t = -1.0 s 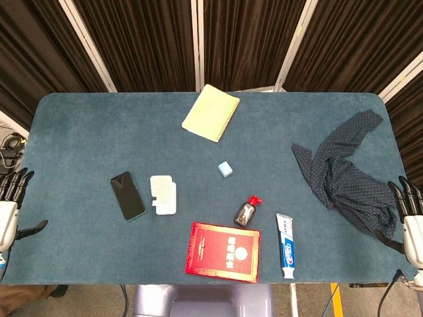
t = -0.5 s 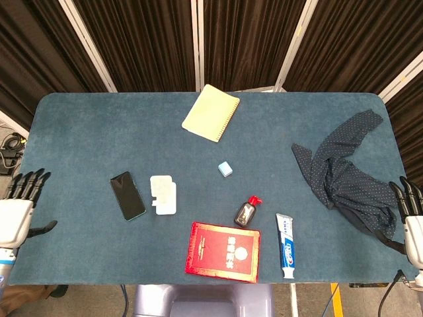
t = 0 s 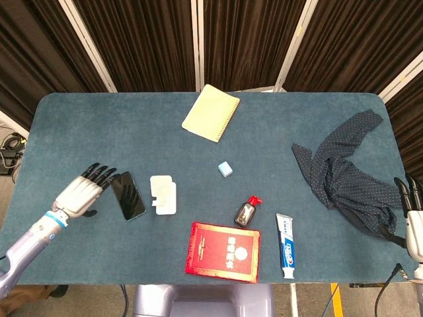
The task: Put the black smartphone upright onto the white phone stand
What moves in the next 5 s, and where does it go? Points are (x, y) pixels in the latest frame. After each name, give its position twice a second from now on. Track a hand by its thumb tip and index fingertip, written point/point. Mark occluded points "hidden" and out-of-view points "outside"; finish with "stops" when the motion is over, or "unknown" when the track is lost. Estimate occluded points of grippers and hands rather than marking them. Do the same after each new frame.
black smartphone: (128, 196) (128, 196) (128, 196) (126, 198) (124, 197) (131, 173) (153, 169) (162, 177) stops
left robot hand: (96, 212)/(118, 174) (109, 215)/(139, 190) (117, 212)/(144, 192) (118, 212)/(145, 193) (116, 211)/(137, 193) (127, 190)/(148, 178) (146, 188)/(170, 181) (152, 193)/(178, 191) stops
right robot hand: (380, 226)/(395, 178) (381, 224)/(397, 177) (381, 225)/(397, 176) (382, 225)/(397, 177) (380, 225)/(395, 178) (382, 225)/(398, 178) (387, 225)/(407, 178) (389, 225)/(413, 179) stops

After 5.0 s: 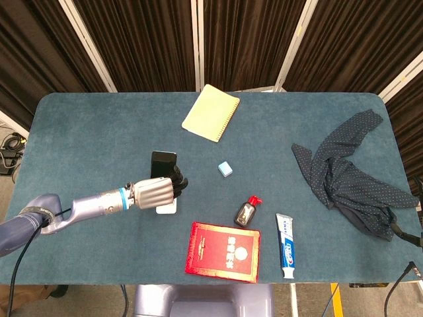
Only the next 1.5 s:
left robot hand: (154, 195)/(181, 193) (155, 196)/(193, 180) (139, 188)/(173, 164) (120, 176)/(147, 144)

